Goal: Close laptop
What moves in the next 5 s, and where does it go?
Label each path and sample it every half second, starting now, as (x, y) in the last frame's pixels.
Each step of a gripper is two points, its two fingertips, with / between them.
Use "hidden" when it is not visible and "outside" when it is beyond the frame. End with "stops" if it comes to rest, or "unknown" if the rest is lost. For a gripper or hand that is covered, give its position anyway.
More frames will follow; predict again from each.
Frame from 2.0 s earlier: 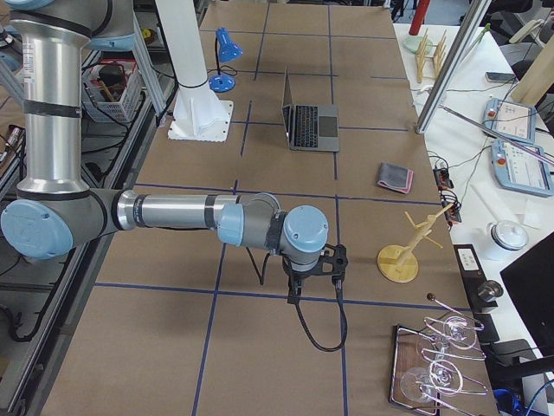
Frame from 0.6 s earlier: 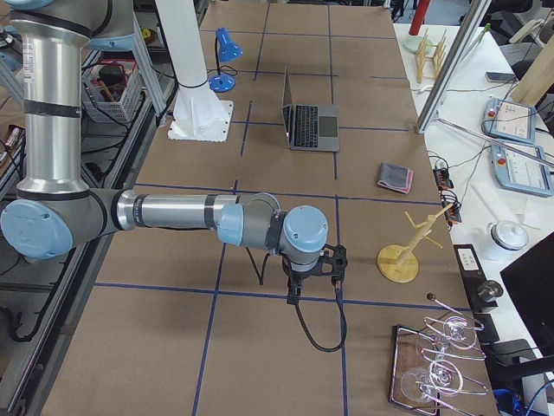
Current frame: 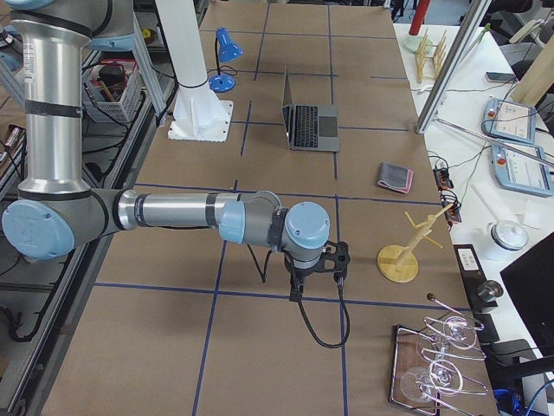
robot's left gripper: outside outside outside outside/(314, 0) (310, 9)/(311, 13) (302, 27)/(305, 30) (290, 46)/(290, 47) (272, 59)/(272, 59) (263, 72)/(263, 72) (266, 76)/(266, 76) (268, 80)/(268, 80)
robot's right gripper: (299, 261)/(296, 293) (301, 258)/(298, 290) (314, 247)/(312, 278) (319, 237)/(319, 268) (320, 198)/(319, 226) (308, 147)/(304, 169) (295, 124)/(292, 140) (272, 109)/(271, 114) (263, 103)/(263, 103) (266, 107)/(266, 107) (272, 110)/(272, 110)

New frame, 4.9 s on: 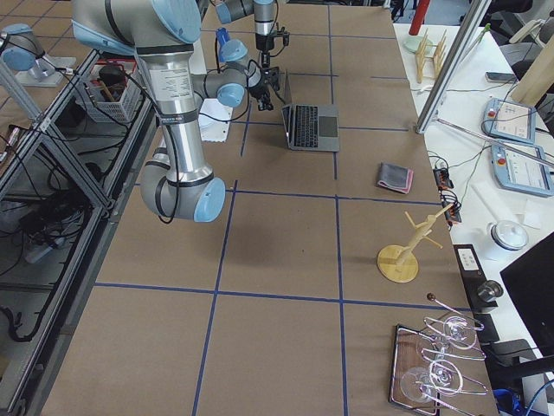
robot's left gripper: (267, 79)/(267, 79) (276, 80)/(276, 80) (291, 77)/(291, 77) (301, 77)/(301, 77) (311, 81)/(311, 81) (322, 90)/(322, 90) (326, 97)/(326, 97) (329, 102)/(329, 102) (331, 109)/(331, 109) stops
robot's right gripper: (271, 109)/(271, 109) (276, 111)/(276, 111) (285, 112)/(285, 112) (300, 114)/(300, 114) (314, 117)/(314, 117) (320, 120)/(320, 120) (328, 124)/(328, 124) (332, 128)/(332, 128) (335, 126)/(335, 126) (340, 118)/(340, 121) (349, 113)/(347, 130)

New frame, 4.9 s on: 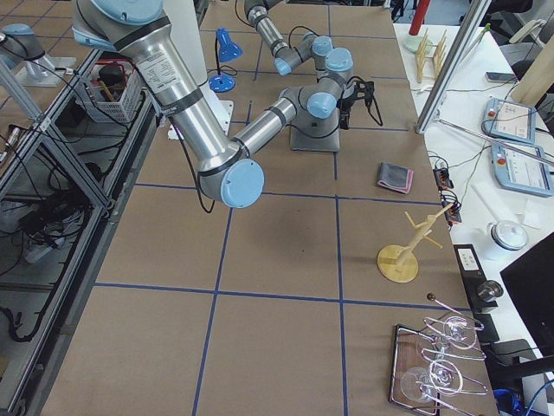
robot's left gripper: (329, 112)/(329, 112) (333, 102)/(334, 107) (336, 63)/(340, 71) (333, 28)/(333, 36) outside/(327, 7) outside outside stops
robot's right gripper: (348, 113)/(346, 128) (351, 129)/(350, 149) (331, 165)/(334, 187) (304, 208)/(311, 233) (292, 236)/(300, 264) (287, 243)/(292, 273) (284, 255)/(285, 285) (283, 257)/(283, 287) (284, 257)/(282, 288) (286, 260)/(281, 290) (285, 264)/(279, 295)

